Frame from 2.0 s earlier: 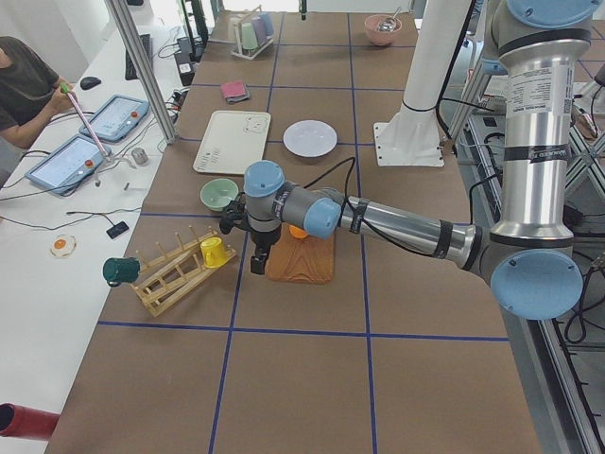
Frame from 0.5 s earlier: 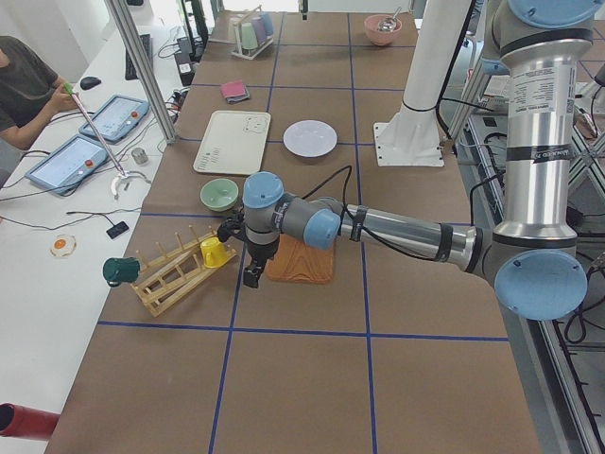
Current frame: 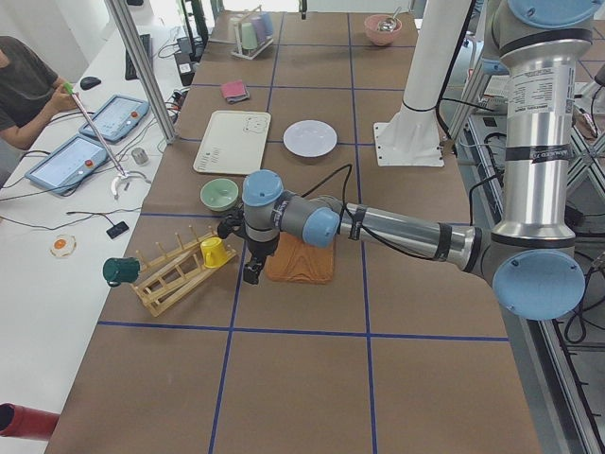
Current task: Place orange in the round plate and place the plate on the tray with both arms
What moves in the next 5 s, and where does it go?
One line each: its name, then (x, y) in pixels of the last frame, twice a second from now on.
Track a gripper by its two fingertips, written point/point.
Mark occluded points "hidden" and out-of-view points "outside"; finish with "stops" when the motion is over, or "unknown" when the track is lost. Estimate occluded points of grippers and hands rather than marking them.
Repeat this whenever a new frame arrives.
orange: hidden hidden (301, 228) (301, 228) (301, 228) (301, 228) (301, 228) (302, 227) (302, 222) (304, 215) (308, 162)
robot's left gripper: (254, 281)/(270, 256) (257, 273)/(273, 249) (265, 258)/(279, 234) (282, 238)/(293, 217) (296, 225)/(305, 207) (296, 233)/(306, 215) (295, 231)/(305, 214) (295, 234)/(305, 216) (296, 235)/(305, 218) (299, 223)/(306, 208) (303, 165)/(308, 151)
robot's right gripper: (304, 21)/(302, 15) (305, 23)/(301, 17) (303, 26)/(299, 20) (303, 28)/(299, 22) (302, 28)/(298, 23) (302, 29)/(298, 24) (302, 30)/(298, 24) (302, 30)/(298, 25) (301, 30)/(297, 25) (300, 31)/(295, 25) (298, 35)/(292, 30)

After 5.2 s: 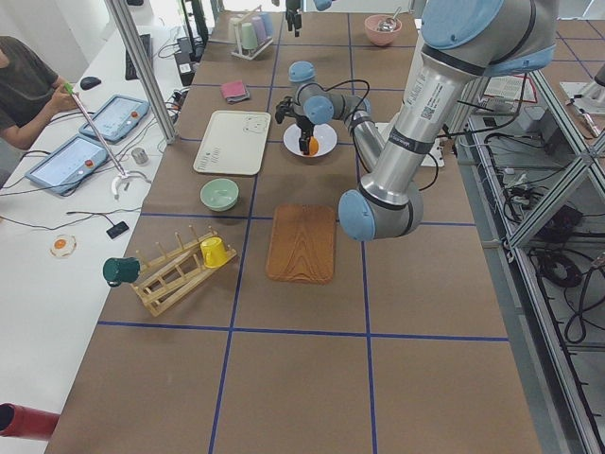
orange: (309, 146) (313, 140) (317, 134) (316, 135) (315, 136) (314, 137) (313, 138) (313, 138) (313, 138) (313, 138) hidden
robot's left gripper: (308, 153)/(312, 139) (310, 141)/(314, 129) (314, 142)/(319, 132) (313, 142)/(317, 132) (311, 144)/(316, 134) (305, 143)/(311, 130) (297, 156)/(304, 140) (280, 174)/(290, 159) (272, 183)/(283, 167) (268, 185)/(280, 170) (258, 192)/(273, 178)
robot's right gripper: (297, 38)/(291, 33) (298, 42)/(290, 37) (297, 44)/(290, 39) (297, 44)/(290, 40) (298, 45)/(291, 40) (297, 47)/(290, 42) (291, 60)/(286, 54) (293, 95)/(293, 89) (302, 111)/(305, 111) (302, 104)/(306, 109) (305, 103)/(310, 112)

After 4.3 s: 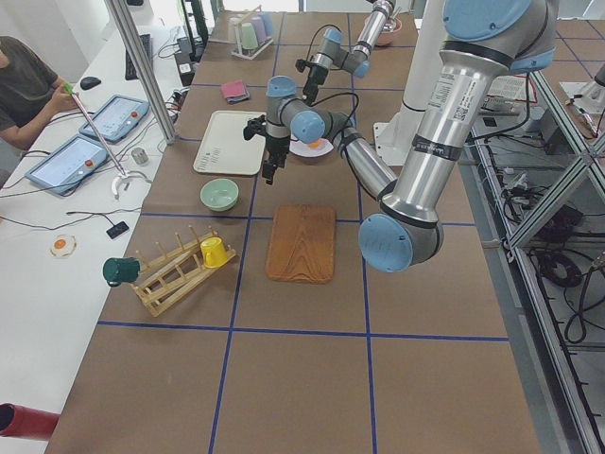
orange: (313, 138) hidden hidden hidden hidden (312, 136) (296, 136) (267, 135) (239, 135) (227, 135) (226, 137)
round white plate: (310, 138) (310, 138) (310, 138) (310, 138) (310, 137) (309, 136) (295, 136) (271, 135) (246, 135) (236, 135) (236, 136)
robot's left gripper: (270, 184)/(281, 169) (262, 188)/(275, 174) (251, 203)/(268, 188) (248, 212)/(265, 196) (243, 221)/(260, 203) (242, 222)/(260, 205) (242, 222)/(260, 205) (241, 222)/(259, 204) (241, 221)/(258, 203) stops
robot's right gripper: (302, 105)/(306, 109) (303, 103)/(308, 111) (311, 106)/(315, 116) (313, 113)/(317, 121) (311, 116)/(315, 124) (311, 120)/(313, 123) (308, 118)/(308, 119) (286, 104)/(287, 104) (256, 110)/(256, 111) (247, 119)/(248, 120) (249, 119)/(252, 122)

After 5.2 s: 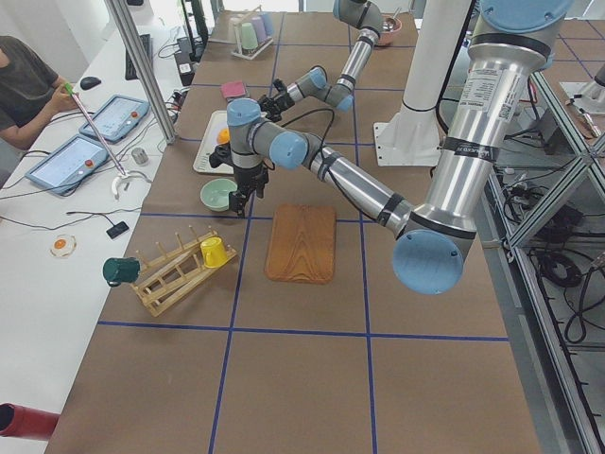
robot's left gripper: (242, 216)/(259, 199) (243, 219)/(261, 202) (250, 227)/(270, 210) (248, 239)/(271, 222) (248, 248)/(271, 230) (246, 256)/(269, 237) (240, 273)/(260, 248) (237, 284)/(255, 256) (233, 287)/(253, 260) (227, 295)/(248, 270) (228, 299)/(249, 273)
robot's right gripper: (251, 115)/(257, 122) (267, 102)/(277, 115) (274, 104)/(277, 106) (274, 76)/(271, 73) (288, 51)/(281, 46) (292, 33)/(284, 26) (291, 16)/(283, 10) (298, 12)/(289, 5) stops

